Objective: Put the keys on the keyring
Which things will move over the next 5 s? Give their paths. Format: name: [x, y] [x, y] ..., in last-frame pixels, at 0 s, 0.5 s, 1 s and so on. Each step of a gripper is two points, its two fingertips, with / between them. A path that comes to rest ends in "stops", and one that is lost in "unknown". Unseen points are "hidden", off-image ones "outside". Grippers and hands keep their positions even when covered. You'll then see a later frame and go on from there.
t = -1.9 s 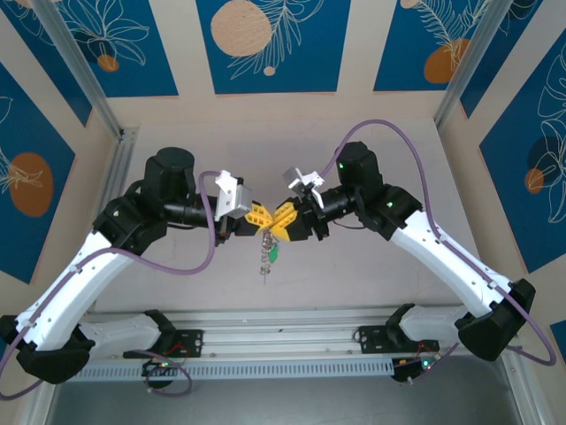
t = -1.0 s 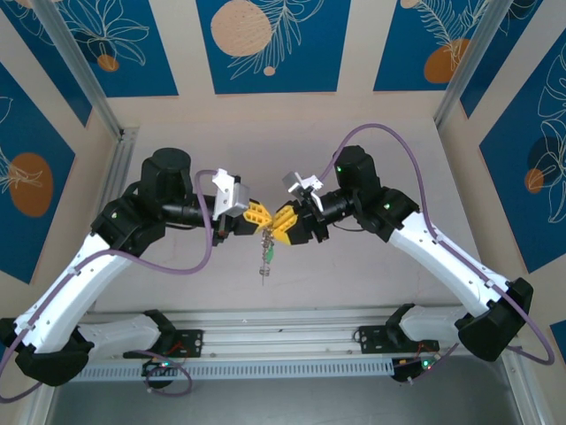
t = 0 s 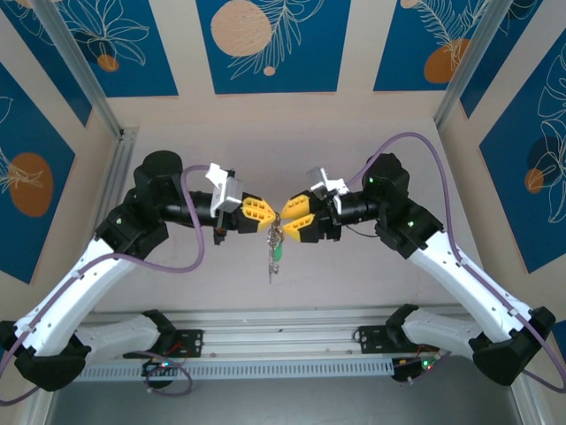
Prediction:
key with green tag: [278, 251] [277, 252] [274, 249] [268, 246] [266, 251] [271, 253] [273, 252] [276, 250] [277, 250] [271, 251] [278, 251]
robot's left gripper: [274, 217]/[274, 217] [275, 219]/[275, 219] [274, 217]/[274, 217] [264, 207]/[264, 217] [266, 213]/[267, 220] [268, 215]/[268, 220] stops
robot's right gripper: [283, 229]/[280, 217] [277, 232]/[275, 224] [275, 225]/[274, 224] [272, 221]/[272, 220] [271, 226]/[270, 225] [272, 227]/[272, 226] stops

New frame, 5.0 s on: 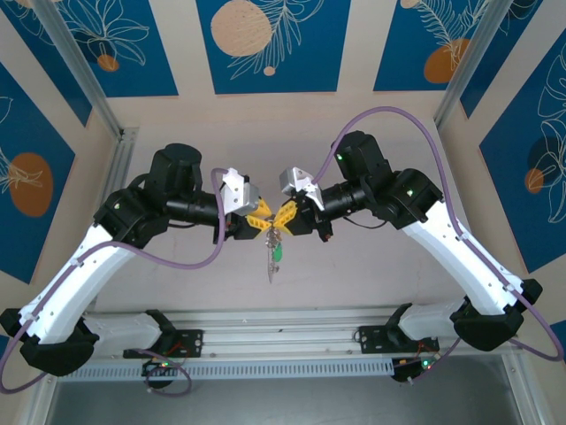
robot's right gripper: [276, 225]/[276, 224] [274, 226]/[274, 225] [273, 225]/[273, 224] [273, 226]/[273, 223] [284, 235]/[281, 220] [277, 231]/[276, 229] [277, 227]/[277, 226] [275, 225]/[275, 224] [274, 227]/[274, 226] stops

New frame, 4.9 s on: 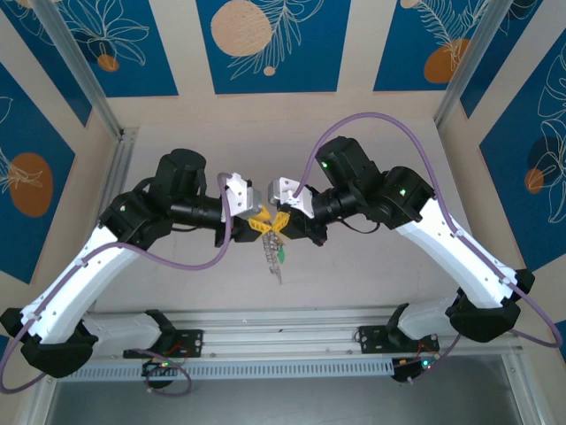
key with yellow tag: [279, 238] [278, 237] [279, 240] [278, 241] [277, 241] [280, 241] [279, 240] [279, 239] [279, 238] [277, 234] [277, 227]
robot's right gripper: [274, 231]/[274, 230] [273, 236]/[273, 223] [282, 234]/[282, 226] [278, 234]/[278, 233] [276, 235]/[276, 234] [274, 237]/[273, 234] [282, 237]/[281, 234] [284, 240]/[281, 230] [281, 240]/[278, 229] [277, 236]/[276, 232] [284, 230]/[283, 229]

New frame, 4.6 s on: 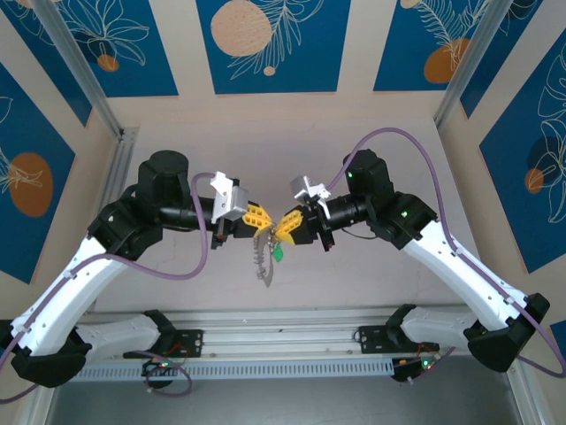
metal plate with keyrings: [264, 255] [268, 249] [271, 242] [269, 235] [273, 236] [253, 227] [264, 217] [257, 240] [277, 248] [265, 255] [259, 257]
key with green tag: [278, 251] [281, 242] [284, 233] [276, 220] hidden hidden [273, 219] [264, 237] hidden [287, 247] [287, 251]
key with yellow tag: [277, 233] [277, 225] [277, 217] [274, 210] [270, 210] hidden hidden hidden [306, 238] [294, 243] [292, 244]
robot's left gripper: [271, 224]/[271, 224] [271, 221]/[271, 221] [271, 216]/[271, 216] [265, 219]/[268, 230] [231, 195]/[243, 213] [222, 190]/[238, 206] [208, 183]/[227, 198] [196, 178]/[218, 191] [197, 180]/[218, 193] [196, 179]/[219, 193] [198, 179]/[223, 193]
robot's right gripper: [277, 235]/[277, 234] [286, 228]/[286, 227] [286, 217]/[286, 216] [269, 211]/[269, 210] [268, 212]/[269, 211] [258, 205]/[258, 204] [268, 199]/[269, 199] [274, 208]/[275, 208] [300, 226]/[301, 225] [291, 238]/[291, 238] [280, 233]/[281, 233]

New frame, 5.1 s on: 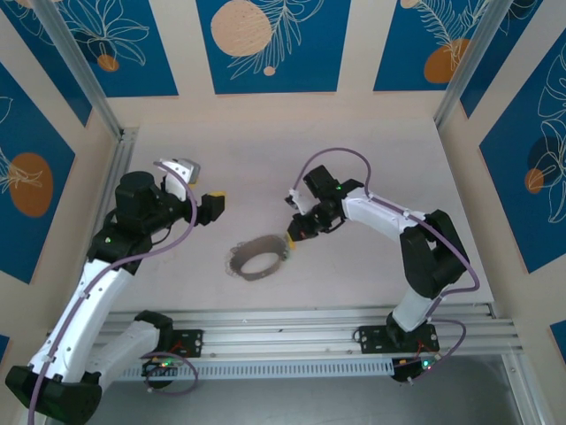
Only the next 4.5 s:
metal plate with keyrings: [258, 258] [264, 260] [271, 262] stops
key with green tag: [287, 252] [293, 258] [300, 263] stops
key with yellow tag: [291, 244] [301, 253] [311, 261] stops
robot's left gripper: [198, 179]/[223, 193] [197, 179]/[222, 193] [200, 180]/[224, 193] [213, 187]/[237, 199] [236, 217]/[259, 228] [233, 234]/[256, 246] [215, 214]/[245, 227] [163, 205]/[197, 207] [164, 202]/[196, 204] [162, 202]/[193, 201]
robot's right gripper: [290, 239]/[290, 238] [307, 253]/[307, 253] [312, 245]/[323, 244] [310, 232]/[326, 226] [309, 236]/[323, 230] [309, 260]/[322, 252] [315, 249]/[340, 237] [364, 201]/[395, 203] [360, 203]/[389, 203] [358, 198]/[386, 197]

